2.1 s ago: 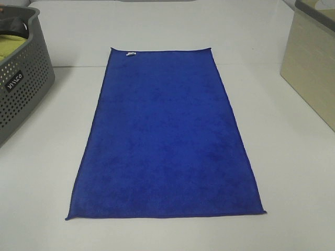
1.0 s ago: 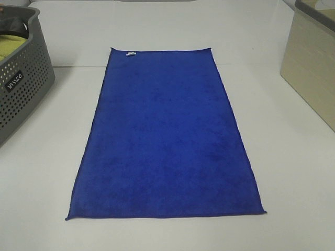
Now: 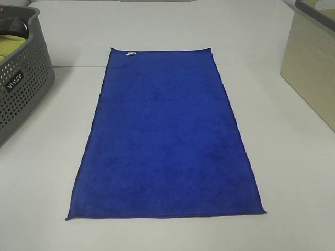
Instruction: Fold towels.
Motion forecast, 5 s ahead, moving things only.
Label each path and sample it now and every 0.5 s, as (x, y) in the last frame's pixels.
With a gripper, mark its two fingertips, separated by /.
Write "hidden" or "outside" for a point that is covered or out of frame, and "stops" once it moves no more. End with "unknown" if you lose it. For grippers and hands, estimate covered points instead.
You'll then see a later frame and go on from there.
left gripper: outside outside outside outside outside outside (42, 157)/(12, 172) (62, 169)/(35, 184) (78, 183)/(54, 197) (87, 189)/(71, 199) (95, 193)/(90, 198)
right gripper: outside outside outside outside outside outside (304, 130)/(334, 141) (270, 149)/(301, 160) (250, 166)/(281, 178) (243, 177)/(266, 186) (235, 187)/(249, 193)

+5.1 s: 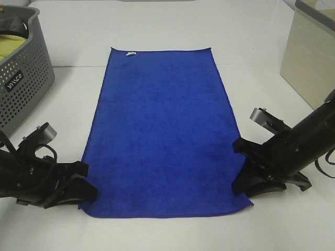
blue towel: (164, 141) (166, 142) (168, 161) (167, 151) (166, 136) (164, 120) (161, 106) (160, 98) (161, 99) (161, 102) (162, 103)
left gripper: (96, 193)/(92, 198) (91, 201)/(89, 206) (75, 232)/(73, 237) (76, 191)/(74, 197) (81, 135)/(79, 140) (87, 83)/(85, 88) (98, 49)/(96, 54) (107, 40)/(104, 43) (109, 54)/(106, 56) (109, 60)/(104, 64) (111, 67)/(100, 72)
right gripper: (234, 189)/(247, 193) (247, 197)/(257, 199) (269, 225)/(277, 228) (262, 189)/(271, 192) (251, 138)/(258, 141) (238, 90)/(244, 93) (221, 61)/(226, 63) (213, 54)/(218, 56) (213, 64)/(217, 66) (209, 69)/(222, 73) (209, 71)/(234, 77)

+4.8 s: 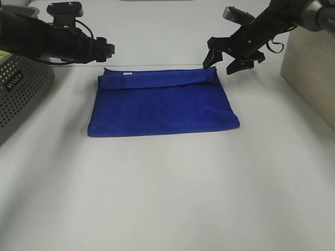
blue towel: (162, 103) (162, 103) (162, 103) (162, 103) (162, 105) (163, 114) (160, 137) (163, 114) (159, 104) (160, 110) (160, 109)
left gripper: (111, 55)/(105, 60) (111, 86)/(93, 91) (111, 113)/(83, 120) (109, 119)/(83, 126) (109, 122)/(93, 126) (97, 135)/(94, 138) (81, 167)/(78, 170) (93, 114)/(90, 118) (93, 93)/(89, 96) (99, 98)/(82, 104) (104, 99)/(71, 107)
right gripper: (205, 66)/(228, 72) (216, 79)/(241, 86) (224, 92)/(252, 101) (219, 106)/(244, 114) (219, 113)/(234, 113) (231, 124)/(238, 122) (242, 151)/(249, 149) (236, 99)/(242, 98) (223, 85)/(229, 84) (216, 89)/(229, 89) (213, 73)/(245, 80)

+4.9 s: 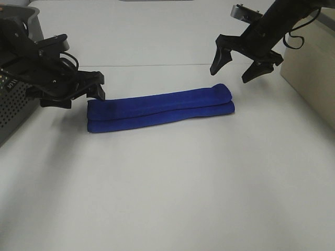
blue towel: (160, 109) (160, 109) (151, 104) (141, 99) (129, 88) (157, 96) (163, 102) (166, 103) stops
left gripper: (104, 97)/(70, 105) (110, 108)/(78, 120) (102, 93)/(80, 102) (93, 77)/(81, 82) (90, 50)/(85, 53) (156, 61)/(150, 65) (175, 63)/(160, 70) (162, 26)/(144, 42) (119, 0)/(117, 16) (122, 14)/(106, 27) outside
right gripper: (213, 73)/(244, 80) (213, 75)/(245, 82) (214, 76)/(246, 83) (214, 77)/(246, 85) (214, 79)/(247, 86) (216, 82)/(248, 91) (209, 77)/(240, 88) (183, 57)/(208, 77) (156, 54)/(171, 84) (165, 68)/(183, 92) (191, 47)/(219, 64)

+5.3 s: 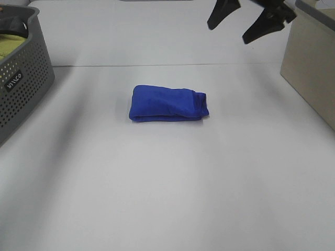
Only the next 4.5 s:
right gripper: (210, 26)/(245, 40) (261, 38)/(307, 51) outside outside outside outside outside outside outside outside

